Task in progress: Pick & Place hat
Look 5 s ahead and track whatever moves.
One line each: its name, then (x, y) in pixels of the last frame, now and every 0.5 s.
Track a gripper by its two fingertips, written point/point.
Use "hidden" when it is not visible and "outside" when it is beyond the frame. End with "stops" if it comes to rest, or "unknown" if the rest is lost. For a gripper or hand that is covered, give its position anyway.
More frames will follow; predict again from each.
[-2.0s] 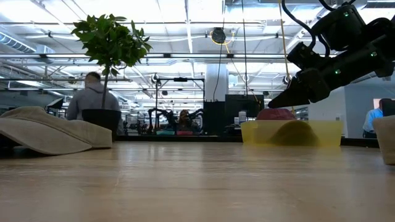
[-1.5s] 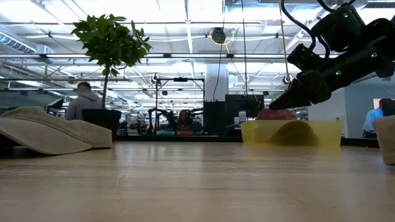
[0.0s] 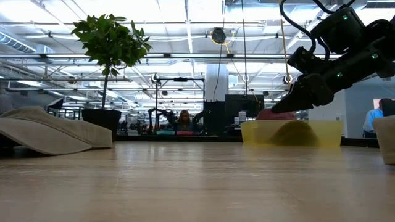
robot's right gripper: (273, 110)/(273, 110) (277, 112)/(277, 112) (272, 97)/(271, 99) (270, 44)/(265, 51) (241, 37)/(238, 43) (244, 40)/(240, 46) (244, 43)/(241, 49) stops

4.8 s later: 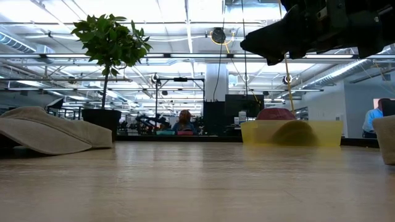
robot's right gripper: (244, 43)/(241, 49) (244, 43)/(241, 49) (240, 13)/(237, 23) outside outside outside outside/(224, 6) (254, 0)/(249, 12) (252, 2)/(248, 13) (252, 5)/(248, 16) (252, 6)/(248, 17)

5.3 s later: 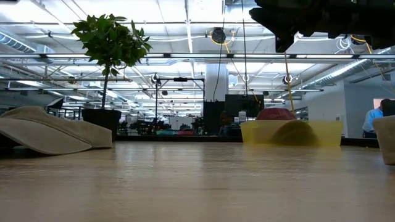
robot's right gripper: (252, 6)/(248, 17) (245, 19)/(242, 27) (242, 33)/(242, 40) (239, 37)/(240, 43) (239, 41)/(240, 47) (240, 46)/(241, 52) (240, 47)/(241, 52) (240, 51)/(241, 56) (241, 53)/(242, 58) (242, 59)/(243, 64) (247, 64)/(248, 69)

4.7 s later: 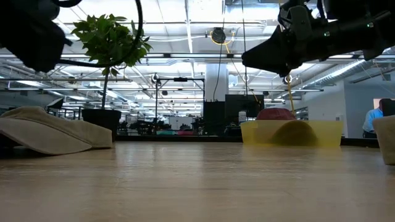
clear plastic bin: hidden hidden hidden (5, 69) (5, 69) (5, 69) hidden hidden hidden hidden (22, 96)
robot's right gripper: (242, 61)/(243, 65) (252, 59)/(252, 64) (254, 55)/(254, 61) (254, 56)/(254, 62) (254, 57)/(254, 63) (254, 57)/(254, 63) (255, 60)/(255, 66) stops

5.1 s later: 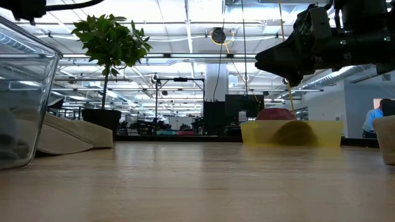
clear plastic bin: (22, 96) (22, 96) (22, 96) (15, 85) (7, 75) hidden hidden hidden hidden hidden hidden
robot's left gripper: outside outside (31, 42)/(30, 41) (107, 71)/(106, 70) (74, 80)/(72, 79) (7, 123)/(5, 122) outside (53, 66)/(52, 65) outside outside outside

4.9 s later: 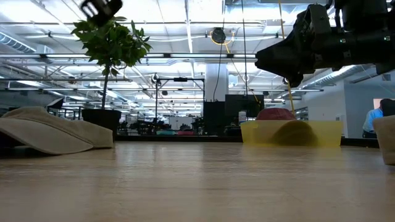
robot's left gripper: outside (173, 37)/(173, 37) (202, 39)/(202, 38) (203, 35)/(203, 34) (204, 13)/(204, 12) (167, 18)/(166, 17) outside outside outside outside (179, 6)/(179, 5)
robot's right gripper: (255, 59)/(255, 66) (256, 67)/(256, 73) (265, 81)/(262, 86) (265, 81)/(262, 86) (265, 81)/(262, 86) (265, 81)/(262, 86) (264, 78)/(261, 83) (262, 46)/(258, 55) (343, 26)/(331, 44) outside outside

